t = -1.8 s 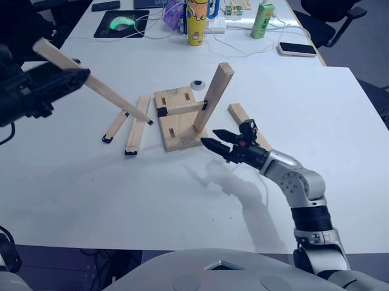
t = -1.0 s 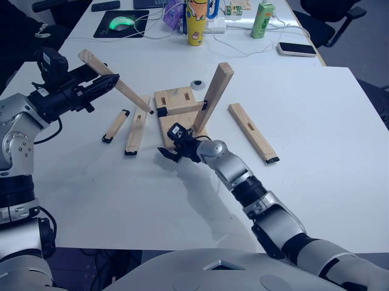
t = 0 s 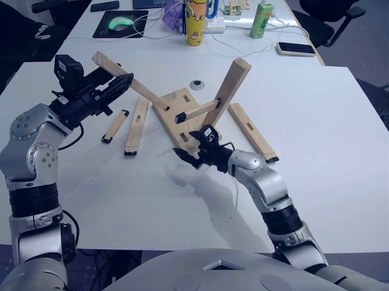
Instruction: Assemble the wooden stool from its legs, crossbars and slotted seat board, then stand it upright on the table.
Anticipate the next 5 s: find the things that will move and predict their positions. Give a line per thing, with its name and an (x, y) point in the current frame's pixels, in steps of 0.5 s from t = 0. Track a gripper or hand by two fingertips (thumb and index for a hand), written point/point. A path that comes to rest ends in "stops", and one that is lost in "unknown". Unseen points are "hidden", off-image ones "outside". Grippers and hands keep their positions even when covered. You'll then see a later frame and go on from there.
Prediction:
slotted wooden seat board: (186, 121) (186, 121) (186, 121) (186, 121) (186, 121) (188, 120) (189, 121) (188, 122) (190, 122) (192, 122) (197, 118)
long wooden stool leg: (226, 95) (226, 95) (226, 95) (226, 95) (226, 95) (228, 95) (228, 96) (225, 98) (228, 97) (231, 97) (236, 97)
short black-tipped wooden crossbar: (198, 111) (198, 111) (198, 111) (198, 111) (198, 111) (198, 110) (199, 110) (197, 111) (200, 111) (202, 110) (206, 109)
long wooden stool leg: (131, 82) (139, 95) (153, 105) (158, 110) (162, 113) (166, 114) (170, 114) (169, 116) (171, 115) (174, 114) (176, 110)
left gripper: (134, 75)/(120, 64) (142, 89)/(128, 78) (156, 100)/(145, 89) (162, 106)/(153, 93) (166, 111)/(158, 97) (172, 114)/(164, 99) (177, 114)/(169, 98) (175, 117)/(167, 101) (178, 115)/(171, 100) (181, 114)/(174, 99) (183, 110)/(177, 95)
right gripper: (173, 149)/(189, 133) (199, 136)/(210, 129) (198, 136)/(201, 134) (198, 135)/(201, 133) (196, 135)/(199, 133) (193, 137)/(195, 135) (190, 136)/(193, 133) (196, 119)/(198, 117) (196, 112)/(198, 110) (196, 105)/(198, 103) (195, 130)/(197, 128)

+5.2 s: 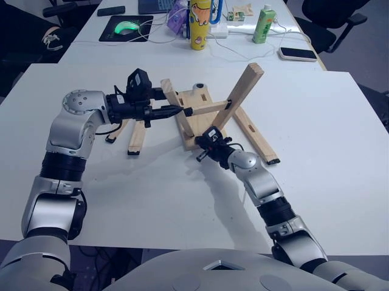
slotted wooden seat board: (199, 117) (198, 117) (196, 116) (195, 116) (195, 116) (196, 116) (196, 117) (192, 117) (189, 118) stops
long wooden stool leg: (238, 97) (236, 96) (235, 96) (234, 95) (235, 95) (236, 95) (236, 96) (229, 98) (222, 101) (217, 103) (217, 102)
short black-tipped wooden crossbar: (207, 109) (206, 108) (205, 108) (204, 107) (204, 107) (205, 107) (205, 108) (198, 109) (190, 110) (185, 110) (185, 109)
long wooden stool leg: (177, 109) (176, 109) (175, 108) (173, 107) (174, 107) (176, 107) (175, 107) (167, 106) (158, 106) (151, 105) (152, 103)
left gripper: (184, 109)/(178, 93) (182, 113)/(173, 98) outside outside outside outside (150, 25)/(146, 25) (136, 53)/(132, 53) (121, 82)/(119, 82) (111, 104)/(109, 104) (117, 102)/(115, 102)
right gripper: (195, 140)/(197, 138) (203, 135)/(205, 133) (202, 135)/(205, 132) (201, 134)/(204, 132) (200, 134)/(202, 131) (198, 134)/(201, 131) (197, 132)/(200, 130) (200, 128)/(202, 126) (202, 123)/(205, 121) (206, 119)/(209, 118) (216, 119)/(218, 117)

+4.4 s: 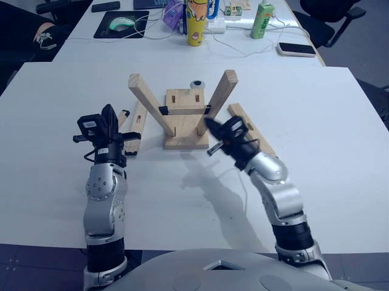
slotted wooden seat board: (186, 118) (186, 118) (186, 117) (186, 119) (187, 122) (188, 126) (190, 127) (192, 128) (193, 131) (192, 134) (196, 134)
long wooden stool leg: (217, 103) (217, 102) (217, 101) (211, 104) (198, 113) (185, 121) (181, 122) (178, 122) (170, 112) (160, 94) (164, 80)
short black-tipped wooden crossbar: (185, 110) (185, 109) (185, 108) (181, 108) (173, 110) (164, 112) (164, 108) (165, 104) (170, 97) (178, 87) (191, 80)
long wooden stool leg: (151, 105) (152, 103) (153, 102) (151, 100) (146, 96) (140, 92) (145, 89) (150, 86) (167, 80) (193, 73) (215, 70)
left gripper: (110, 104)/(108, 104) (116, 102)/(113, 102) (122, 101)/(119, 101) (131, 106)/(129, 106) (145, 124)/(143, 122) (159, 141)/(157, 139) (162, 150)/(160, 147) (164, 158)/(162, 156) (166, 151)/(164, 149) (167, 133)/(165, 131) (171, 123)/(169, 121)
right gripper: (204, 119)/(207, 118) (214, 119)/(216, 117) (223, 119)/(226, 117) (222, 120)/(224, 118) (204, 123)/(206, 120) (187, 125)/(187, 122) (201, 122)/(202, 120) (215, 119)/(216, 117) (216, 129)/(217, 127) (207, 148)/(208, 145) (201, 145)/(202, 142)

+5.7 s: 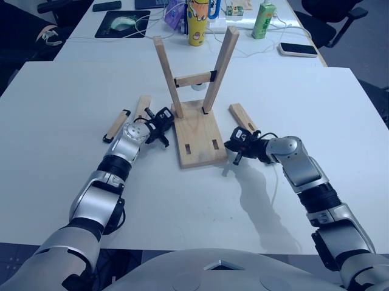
short black-tipped wooden crossbar: (116, 126) hidden hidden (116, 126) (115, 126) (112, 126) (142, 115) (181, 103) (195, 105) (220, 105) (248, 103)
left gripper: (174, 119)/(172, 118) (161, 109)/(156, 106) (140, 111)/(128, 107) (119, 126)/(100, 123) (116, 131)/(100, 127) (114, 131)/(103, 128) (143, 126)/(132, 119) (180, 117)/(170, 109) (194, 117)/(185, 110) (195, 119)/(182, 109) (194, 120)/(177, 108)
right gripper: (224, 145)/(226, 142) (231, 129)/(233, 126) (234, 122)/(239, 118) (228, 126)/(237, 120) (223, 124)/(231, 118) (219, 119)/(227, 113) (211, 117)/(218, 113) (204, 85)/(210, 82) (203, 77)/(209, 75) (228, 78)/(234, 76) (258, 79)/(265, 77)

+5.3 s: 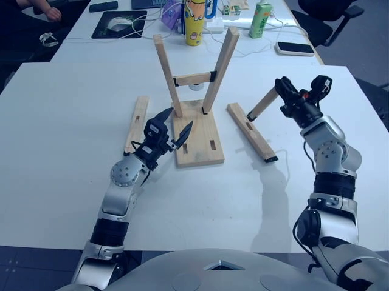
short black-tipped wooden crossbar: (266, 102) (262, 107) (259, 112) (256, 115) (258, 113) (260, 111) (257, 110) (254, 110) stops
left gripper: (193, 121)/(174, 107) (194, 122)/(174, 109) (194, 124)/(175, 110) (194, 126)/(175, 112) (194, 126)/(174, 112) (193, 126)/(174, 112) (194, 123)/(174, 110) (194, 121)/(174, 108) (196, 121)/(176, 109) (195, 122)/(176, 110) (192, 127)/(172, 115)
right gripper: (276, 80)/(284, 77) (270, 86)/(278, 83) (265, 92)/(272, 90) (262, 90)/(270, 87) (272, 53)/(280, 51) (279, 26)/(287, 24) (275, 35)/(281, 34) (270, 45)/(275, 45) (270, 33)/(275, 31) (245, 70)/(250, 69) (226, 115)/(233, 112)
human hand: (60, 14)/(59, 21) (58, 15)/(57, 22) stops

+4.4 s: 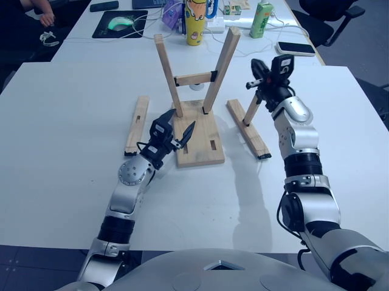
short black-tipped wooden crossbar: (253, 110) (254, 109) (252, 109) (252, 109) (268, 95) (293, 21) (266, 51) (241, 77) (224, 80) (208, 84) (197, 82)
long wooden stool leg: (249, 129) (249, 129) (249, 129) (249, 129) (257, 111) (259, 48) (226, 81) (202, 106) (189, 108) (175, 109) (166, 106)
left gripper: (196, 121)/(176, 109) (192, 126)/(173, 115) (191, 129)/(172, 118) (191, 129)/(172, 118) (190, 125)/(171, 114) (193, 107)/(173, 98) (198, 93)/(182, 89) (193, 89)/(178, 88) (180, 93)/(165, 90) (168, 96)/(152, 92) (162, 95)/(146, 89)
right gripper: (252, 60)/(256, 59) (221, 111)/(226, 109) (250, 132)/(259, 127) (243, 137)/(257, 130) (253, 123)/(267, 119) (254, 61)/(265, 61) (235, 102)/(244, 97) (228, 131)/(235, 122) (232, 132)/(236, 122) (237, 134)/(238, 122) (229, 132)/(232, 121)
human hand: (54, 18)/(52, 24) (57, 17)/(55, 23) (53, 18)/(51, 24) (52, 22)/(49, 27) (33, 20)/(28, 27) stops

